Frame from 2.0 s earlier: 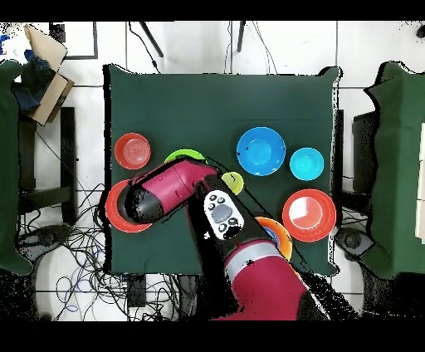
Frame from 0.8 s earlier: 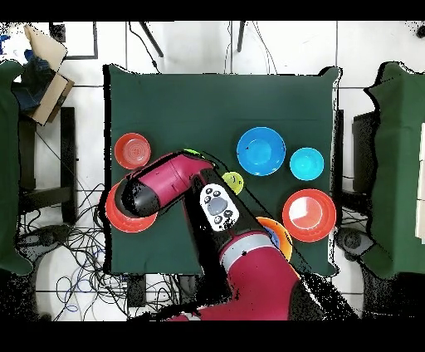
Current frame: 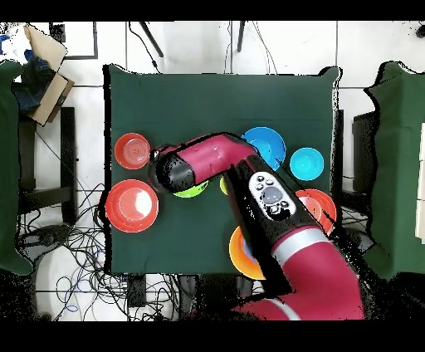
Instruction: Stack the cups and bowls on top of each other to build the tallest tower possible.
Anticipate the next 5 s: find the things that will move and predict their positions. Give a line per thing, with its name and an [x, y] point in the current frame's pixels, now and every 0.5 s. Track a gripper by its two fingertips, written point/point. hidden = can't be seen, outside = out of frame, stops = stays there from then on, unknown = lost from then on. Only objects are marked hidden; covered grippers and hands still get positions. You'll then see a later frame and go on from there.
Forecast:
gripper: [161, 151]/[175, 148] [184, 139]/[197, 135] [200, 130]/[212, 125] [214, 125]/[226, 119] [222, 121]/[234, 115] [228, 122]/[240, 116] [233, 121]/[245, 115] [244, 124]/[257, 118] [251, 123]/[263, 118] [245, 123]/[257, 118] [237, 131]/[248, 126]

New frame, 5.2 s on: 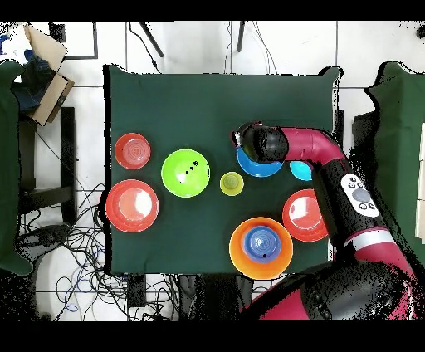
large blue bowl: [261, 153] [259, 154] [259, 154] [259, 154] [259, 154] [259, 154] [251, 167] [249, 165] [249, 166] [265, 189] [282, 203]
small yellow-green cup: [232, 183] [232, 183] [232, 183] [232, 183] [231, 184] [227, 188] [215, 196] [212, 198] stops
gripper: [236, 132]/[247, 127] [236, 143]/[248, 137] [245, 160]/[257, 155] [243, 166]/[255, 161] [241, 168]/[253, 163] [234, 173]/[246, 168] [223, 179]/[229, 176] [230, 179]/[230, 179] [230, 181]/[230, 181] [242, 191]/[242, 191] [266, 214]/[266, 214]

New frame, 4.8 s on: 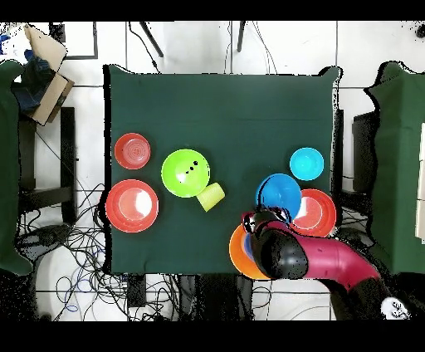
large blue bowl: [278, 199] [287, 209] [280, 214] [279, 225] [278, 238] [270, 244] stops
gripper: [259, 206]/[259, 206] [265, 214]/[265, 214] [257, 218]/[257, 218] [257, 231]/[257, 231] [255, 243]/[255, 243] [252, 255]/[255, 254] [239, 260]/[252, 256] [235, 261]/[247, 256] [231, 249]/[244, 244] [220, 236]/[233, 230] [205, 211]/[217, 204]

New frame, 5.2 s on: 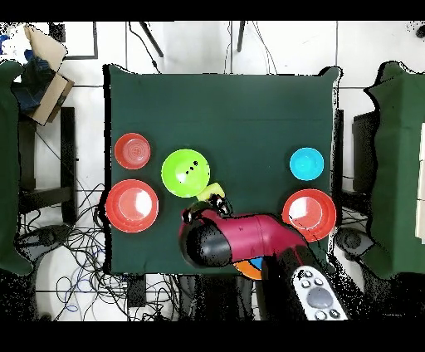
gripper: [200, 204]/[213, 198] [183, 184]/[196, 177] [177, 177]/[189, 171] [187, 184]/[199, 179] [203, 207]/[215, 205] [217, 223]/[230, 223] [222, 229]/[235, 229] [214, 225]/[228, 224] [200, 215]/[214, 214] [180, 223]/[193, 219] [172, 224]/[184, 220]

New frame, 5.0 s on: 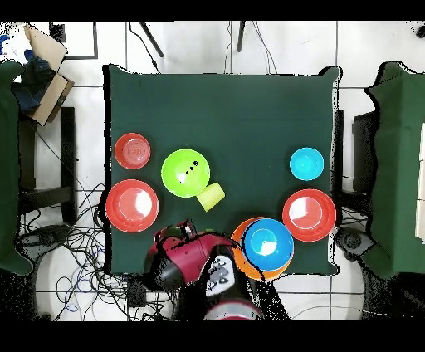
small yellow-green cup: [211, 197] [211, 197] [211, 197] [211, 197] [211, 197] [211, 197] [209, 190] [208, 178] [209, 175] [209, 174] hidden
lime green bowl: [186, 173] [186, 173] [186, 173] [186, 173] [186, 173] [186, 173] [183, 167] [180, 152] stops
gripper: [173, 224]/[185, 220] [180, 227]/[191, 223] [185, 232]/[196, 228] [187, 235]/[197, 231] [187, 234]/[198, 229] [191, 225]/[203, 221] [189, 211]/[200, 207] [180, 194]/[191, 190] [174, 187]/[185, 183] [172, 182]/[184, 178] [169, 179]/[182, 175]

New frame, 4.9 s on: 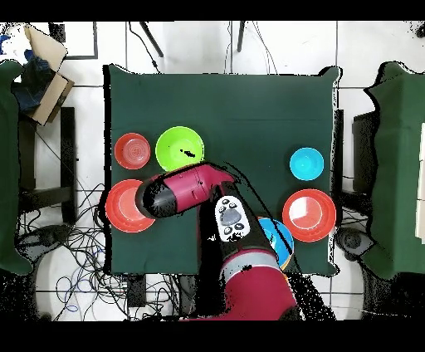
small yellow-green cup: hidden hidden hidden hidden [209, 177] [210, 175] [213, 167] [218, 158] [220, 159] [222, 166] [224, 172]
lime green bowl: [180, 151] [180, 151] [180, 151] [179, 154] [174, 163] [172, 167] [174, 167] [181, 157] stops
gripper: [170, 179]/[183, 175] [165, 177]/[178, 173] [164, 175]/[177, 172] [161, 178]/[173, 174] [159, 183]/[170, 178] [160, 183]/[170, 179] [166, 179]/[166, 179] [168, 171]/[168, 171] [176, 167]/[176, 167] [169, 168]/[182, 164] [169, 170]/[181, 166]

